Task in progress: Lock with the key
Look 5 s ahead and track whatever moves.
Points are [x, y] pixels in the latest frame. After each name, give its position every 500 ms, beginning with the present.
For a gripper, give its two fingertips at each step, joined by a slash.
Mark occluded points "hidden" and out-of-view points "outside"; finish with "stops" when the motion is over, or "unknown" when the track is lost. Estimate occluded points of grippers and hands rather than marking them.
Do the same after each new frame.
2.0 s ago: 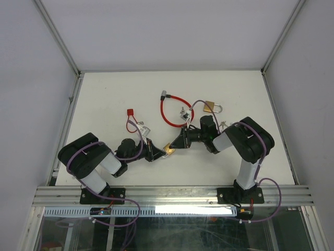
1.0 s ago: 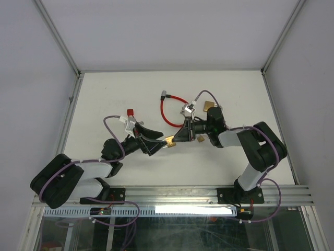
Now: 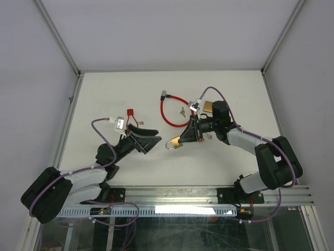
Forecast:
brass padlock: [174, 143] [175, 143] [175, 143] [175, 143] [175, 143] [175, 143] [176, 143] [175, 144] [172, 145] [171, 145] [167, 146]
robot's left gripper: [157, 131]/[161, 137] [164, 136]/[166, 139] [166, 136]/[169, 141] [166, 135]/[169, 140] [166, 137]/[170, 141] [172, 136]/[175, 139] [176, 139]/[178, 141] [174, 141]/[174, 141] [173, 141]/[173, 142] [172, 142]/[172, 142] [166, 142]/[166, 142]
robot's right gripper: [178, 140]/[178, 139] [178, 141]/[178, 140] [179, 141]/[178, 140] [179, 141]/[178, 140] [179, 141]/[178, 140] [179, 141]/[179, 140] [180, 140]/[179, 139] [181, 136]/[180, 133] [180, 139]/[180, 137] [179, 140]/[179, 140] [181, 136]/[181, 136]

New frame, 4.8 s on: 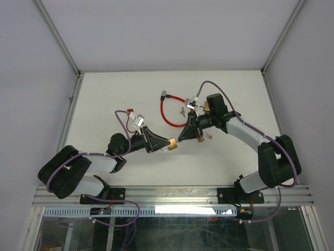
brass padlock: [169, 145] [163, 150] [161, 151] [160, 152] [159, 152] stops
small silver key: [181, 140] [181, 137] [180, 137] [179, 137] [178, 141] [177, 146] [175, 150] stops
robot's left gripper: [169, 140]/[170, 141] [163, 147]/[164, 147] [161, 148]/[162, 148] [162, 150]/[162, 150] [159, 148]/[160, 148] [154, 146]/[160, 145] [141, 128]/[152, 131] [144, 116]/[154, 122] [138, 100]/[150, 109] [131, 90]/[147, 100] [130, 87]/[146, 98]
robot's right gripper: [178, 139]/[178, 139] [183, 134]/[183, 134] [183, 135]/[183, 135] [182, 135]/[182, 135] [175, 145]/[175, 145] [171, 151]/[173, 148] [185, 132]/[187, 125] [197, 124]/[200, 114] [209, 104]/[220, 86] [213, 95]/[228, 80] [216, 87]/[233, 76]

